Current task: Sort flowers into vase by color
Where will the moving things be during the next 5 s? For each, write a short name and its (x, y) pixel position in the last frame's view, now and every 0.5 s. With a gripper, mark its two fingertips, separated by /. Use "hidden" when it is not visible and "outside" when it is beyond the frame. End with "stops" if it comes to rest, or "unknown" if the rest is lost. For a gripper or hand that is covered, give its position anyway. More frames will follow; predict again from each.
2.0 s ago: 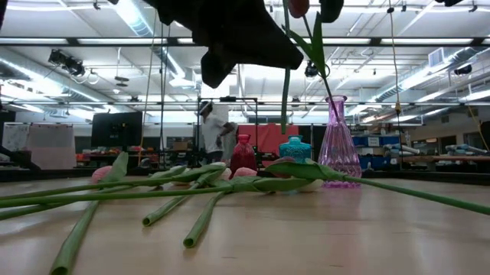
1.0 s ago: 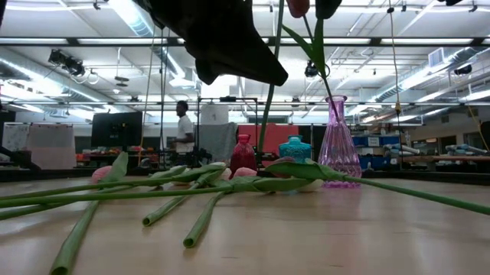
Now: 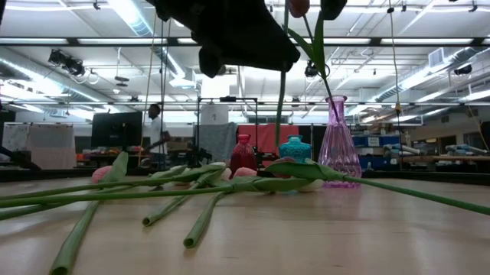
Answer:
red tulip: (285, 55) (331, 44) (346, 39) (340, 34) (344, 33) (340, 40) (339, 55) (339, 69) stops
robot's left gripper: (290, 65)/(297, 56) (276, 56)/(287, 45) (240, 17)/(245, 5) (241, 31)/(243, 17) (242, 29)/(246, 14) (242, 30)/(245, 14) (242, 31)/(245, 16) (234, 25)/(237, 10) outside (184, 26)/(186, 6) (182, 33)/(186, 11)
robot's right gripper: outside outside outside outside outside outside (339, 12)/(338, 19) (364, 11)/(361, 26) (377, 46)/(373, 60) (381, 85)/(378, 98) (359, 151)/(360, 155)

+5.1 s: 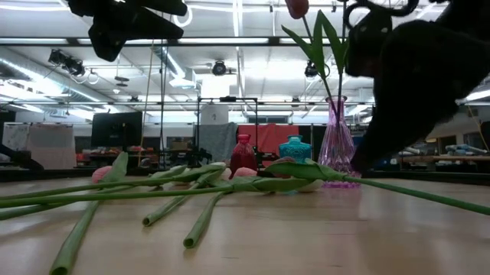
dark red tulip: (349, 179) (341, 183) (334, 184) (330, 182) (329, 180) (328, 181) (328, 181) (326, 82) (382, 28) (402, 9) (398, 9)
pink tulip: (217, 197) (212, 198) (209, 198) (209, 198) (208, 198) (206, 198) (203, 198) stops
robot's left gripper: (182, 33)/(186, 12) (182, 35)/(185, 14) (182, 35)/(185, 14) (186, 50)/(189, 29) (188, 52)/(192, 31) (188, 53)/(192, 31) (190, 51)/(194, 29) (193, 43)/(196, 19) (224, 30)/outside outside outside
robot's right gripper: (354, 166)/(355, 170) (345, 193)/(346, 194) (344, 161)/(344, 161) (355, 138)/(355, 139) (345, 163)/(341, 160) (339, 192)/(337, 183) (335, 195)/(335, 195) (309, 77)/(310, 78) outside outside outside

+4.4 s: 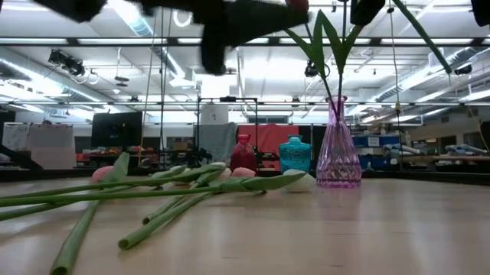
dark red tulip: (403, 9) (399, 9) (395, 9) (391, 10) (378, 30) (362, 53) (356, 69) (350, 85) (358, 82) (361, 77) (363, 75)
robot's left gripper: (313, 13)/outside outside outside outside outside (363, 41)/(363, 41) (351, 78)/(351, 78) (354, 72)/(354, 72) (367, 52)/(367, 52) (366, 58)/(366, 58) (369, 52)/(369, 52)

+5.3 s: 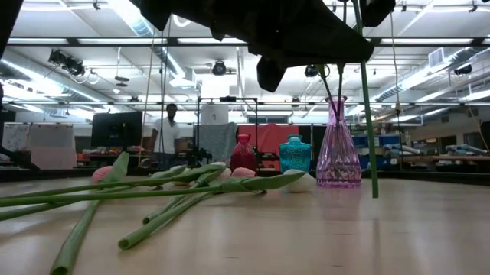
dark red tulip: (364, 73) (372, 67) (374, 49) (370, 36) (361, 34) (353, 33) (345, 39) (338, 50) (336, 64) (334, 75) (333, 84)
robot's left gripper: (368, 53)/(368, 53) (362, 53)/(377, 31) (318, 15)/outside (249, 32)/(255, 12) (235, 47)/(240, 26) (236, 38)/(242, 16) (236, 39)/(242, 17) (236, 40)/(242, 17) (236, 40)/(242, 17) (230, 67)/(232, 41) (231, 106)/(242, 90)
robot's right gripper: outside outside outside outside outside outside outside outside outside (326, 13)/(325, 16) (337, 20)/(333, 31)

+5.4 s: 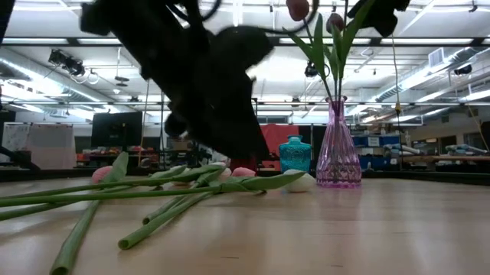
white tulip: (181, 192) (181, 193) (182, 193) (190, 146) (205, 94) (224, 78) (248, 79) (256, 65) (258, 69) (256, 86) (260, 102)
robot's left gripper: (250, 161)/(267, 157) (266, 173)/(284, 171) (272, 193)/(286, 193) (287, 147)/(288, 146) (259, 64)/(260, 63) (266, 56)/(267, 56) (277, 46)/(278, 46) (274, 29)/(275, 28) (272, 30)/(273, 29) (275, 52)/(275, 52) (269, 74)/(274, 71)
robot's right gripper: (348, 16)/(346, 28) outside/(354, 8) outside outside outside outside outside outside/(355, 9) (363, 4)/(356, 15) stops

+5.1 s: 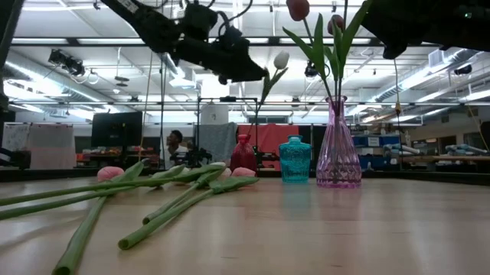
white tulip: (134, 183) (134, 183) (134, 183) (133, 185) (144, 180) (162, 138) (210, 69) (227, 53) (242, 57) (249, 79) (250, 95)
pink tulip: (98, 204) (98, 204) (98, 204) (100, 204) (84, 201) (80, 200) stops
robot's left gripper: (262, 78)/(267, 75) (212, 111)/(221, 109) (199, 153)/(212, 150) (182, 183)/(195, 185) (183, 183)/(187, 184) (213, 133)/(214, 134) (232, 51)/(233, 51) (243, 27)/(244, 27) (247, 30)/(248, 29) (255, 64)/(256, 63) (249, 85)/(257, 83)
robot's right gripper: (362, 5)/(356, 16) (362, 6)/(356, 17) (359, 10)/(354, 20) (355, 15)/(352, 24) stops

